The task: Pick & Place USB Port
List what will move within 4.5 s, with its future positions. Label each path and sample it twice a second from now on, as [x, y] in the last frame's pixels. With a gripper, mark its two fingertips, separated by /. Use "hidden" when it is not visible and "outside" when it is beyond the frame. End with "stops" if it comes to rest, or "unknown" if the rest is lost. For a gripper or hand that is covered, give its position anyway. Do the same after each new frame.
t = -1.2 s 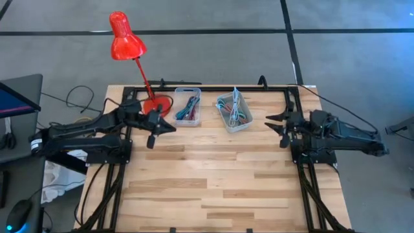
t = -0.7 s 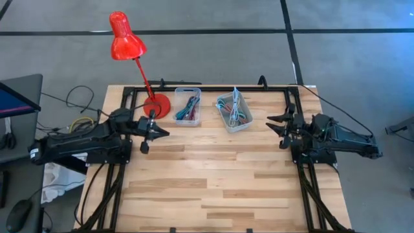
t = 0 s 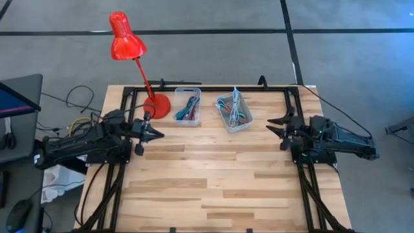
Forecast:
robot's right gripper: [267, 125]/[268, 120] [261, 129]/[262, 124] [261, 141]/[260, 136] stops

